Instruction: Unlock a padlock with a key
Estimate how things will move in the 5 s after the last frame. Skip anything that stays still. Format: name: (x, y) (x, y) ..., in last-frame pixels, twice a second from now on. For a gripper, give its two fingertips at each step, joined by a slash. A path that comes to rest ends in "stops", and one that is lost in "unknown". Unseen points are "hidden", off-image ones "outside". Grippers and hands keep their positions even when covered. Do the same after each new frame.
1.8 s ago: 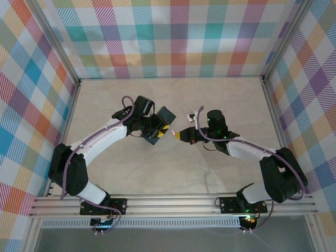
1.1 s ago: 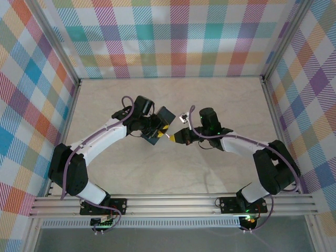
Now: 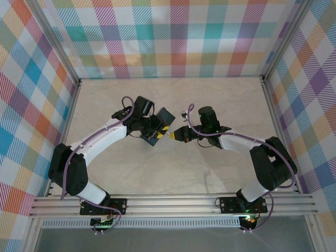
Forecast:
dark blue tin box: (156, 125) (155, 125) (153, 124) (152, 123) (153, 123) (153, 123) (152, 122) stops

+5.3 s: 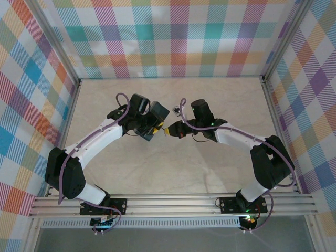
dark blue tin box: (150, 120) (149, 120) (149, 120) (149, 122) (147, 123) (145, 127) (140, 129) stops
small dark padlock: (158, 127) (156, 128) (155, 128) (153, 131) (152, 133) (151, 135) (149, 140) (151, 143) stops
small silver key on ring: (164, 130) (163, 131) (161, 133) (160, 135) (157, 143) (157, 144) (163, 147) (166, 152) (167, 151) (168, 147) (167, 143)
robot's left gripper: (159, 127)/(163, 123) (158, 127)/(162, 123) (159, 125)/(162, 122) (153, 131)/(157, 128) (152, 132)/(157, 130) (150, 135)/(155, 133) (146, 139)/(150, 137) (151, 141)/(159, 138) (160, 136)/(164, 135) (168, 135)/(170, 135) (169, 137)/(170, 137)
robot's right gripper: (165, 129)/(165, 129) (164, 129)/(164, 129) (160, 131)/(160, 131) (161, 135)/(161, 135) (158, 144)/(158, 144) (158, 145)/(158, 145) (163, 148)/(163, 148) (167, 152)/(167, 152) (168, 153)/(168, 153) (168, 148)/(168, 148) (167, 145)/(167, 145)

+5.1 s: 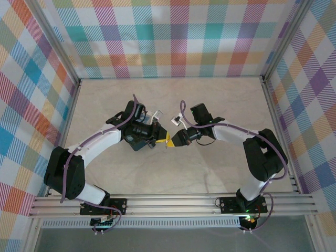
small silver key on ring: (167, 143) (165, 139) (165, 135) (164, 131) (164, 128) (164, 126) (164, 126) (167, 131) (174, 135) (183, 136) (185, 139)
robot's left gripper: (169, 137)/(170, 137) (166, 134)/(166, 134) (163, 125)/(163, 125) (161, 125)/(161, 125) (161, 121)/(161, 121) (161, 121)/(161, 121) (162, 120)/(162, 120) (161, 120)/(161, 120) (143, 132)/(153, 125) (147, 147)/(159, 142) (147, 144)/(157, 139)
robot's right gripper: (167, 144)/(167, 144) (169, 142)/(170, 141) (169, 132)/(171, 133) (167, 124)/(169, 126) (165, 125)/(168, 127) (164, 122)/(166, 125) (164, 122)/(165, 123) (164, 122)/(164, 122) (176, 132)/(176, 132) (187, 132)/(187, 132) (187, 136)/(187, 136)

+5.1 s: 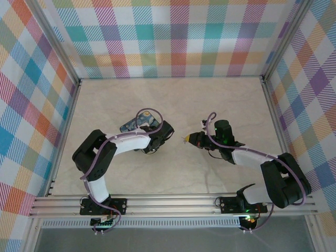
dark blue tin box: (141, 131) (141, 130) (151, 121) (149, 127) (147, 129) (146, 130) (146, 129) (145, 129) stops
small dark padlock: hidden hidden (158, 133) (157, 134) (156, 135) (155, 135) (154, 134) (154, 134) stops
small silver key on ring: (185, 139) (185, 141) (176, 145) (169, 141) (166, 139) (165, 138) (163, 138) (162, 138) (161, 138) stops
robot's left gripper: (148, 144)/(156, 139) (151, 141)/(155, 139) (155, 130)/(159, 128) (155, 133)/(159, 130) (154, 134)/(157, 130) (153, 134)/(156, 129) (153, 133)/(156, 129) (151, 133)/(153, 128) stops
robot's right gripper: (187, 137)/(187, 137) (187, 138)/(187, 138) (180, 142)/(180, 142) (170, 137)/(170, 137) (168, 134)/(168, 134) (167, 134)/(167, 134) (165, 135)/(165, 135) (165, 134)/(165, 134) (162, 135)/(162, 135) stops

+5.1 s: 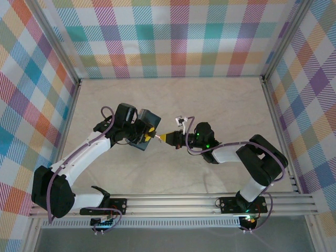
dark blue tin box: (142, 129) (141, 128) (141, 127) (141, 125) (135, 127) (131, 130) (135, 130) stops
small dark padlock: (151, 134) (150, 133) (150, 132) (149, 130) (144, 132) (140, 135) (143, 134) (144, 135) stops
small silver key on ring: (159, 138) (158, 136) (156, 134) (154, 131) (149, 133) (146, 137) (149, 137) stops
robot's left gripper: (150, 133)/(152, 128) (150, 132)/(152, 127) (150, 131)/(152, 127) (149, 129)/(151, 125) (140, 132)/(142, 127) (139, 135)/(141, 130) (143, 135)/(146, 131) stops
robot's right gripper: (161, 134)/(161, 134) (160, 133)/(160, 133) (159, 131)/(159, 131) (156, 127)/(156, 127) (155, 128)/(157, 128) (160, 135)/(164, 131) (155, 144)/(158, 137) (154, 141)/(156, 135) (154, 138)/(155, 134) stops

